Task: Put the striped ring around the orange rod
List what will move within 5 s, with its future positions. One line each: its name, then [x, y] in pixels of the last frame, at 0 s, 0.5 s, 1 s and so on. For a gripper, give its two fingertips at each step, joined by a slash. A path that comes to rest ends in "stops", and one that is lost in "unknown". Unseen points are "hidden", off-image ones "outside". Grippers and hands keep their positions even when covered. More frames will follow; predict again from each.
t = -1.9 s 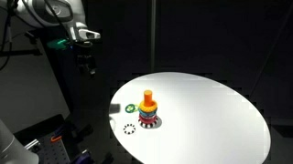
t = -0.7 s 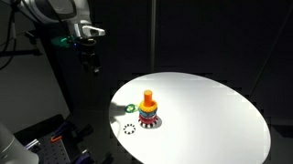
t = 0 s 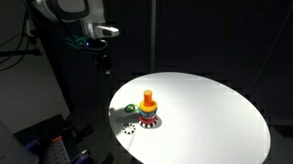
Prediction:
gripper: [107, 79]/[100, 73] [116, 90]/[109, 83] [122, 104]/[117, 95] [128, 114]/[123, 103] [128, 117]/[123, 106] [128, 118]/[122, 108] [128, 124]/[123, 113] [127, 128]/[124, 117] [130, 130]/[126, 119] [131, 131]/[127, 120] [131, 133]/[127, 122]

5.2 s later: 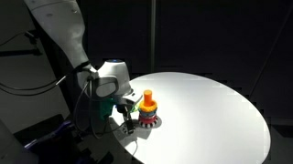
black and white striped ring: [129, 129] [129, 129] [130, 128] [133, 121] [135, 108] [137, 96] [140, 86] [144, 81] [146, 81] [149, 83] [150, 84]
gripper: [131, 133]/[127, 122] [130, 135]/[128, 123] [131, 132]/[130, 123] [135, 126]/[133, 117] [136, 113]/[134, 105] [138, 101]/[136, 93] [142, 91]/[139, 84] [146, 86]/[143, 79] [148, 87]/[145, 80] [152, 89]/[149, 82] [154, 91]/[150, 84]

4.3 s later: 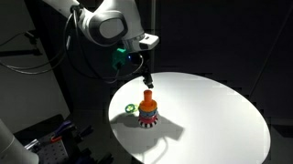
black and white striped ring: [148, 82] [150, 84] [151, 85] [151, 86] [151, 86] [150, 87] [149, 89] [148, 91] [147, 92] stops
gripper: [151, 88]/[148, 81] [153, 90]/[150, 83] [154, 91]/[151, 85] [154, 92]/[150, 85] [153, 92]/[150, 85] [153, 92]/[149, 86] [152, 95]/[149, 88] [151, 96]/[147, 90] [151, 97]/[147, 90] [149, 97]/[146, 91] [148, 98]/[146, 91]

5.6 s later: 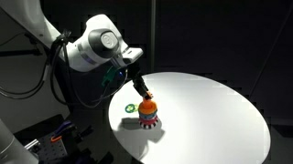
gripper: [149, 99]/[148, 92] [149, 100]/[148, 93] [145, 104]/[144, 94] [141, 109]/[140, 98] [138, 108]/[136, 97] [137, 103]/[135, 92] [139, 96]/[136, 86] [140, 93]/[137, 82] [141, 95]/[138, 85] stops

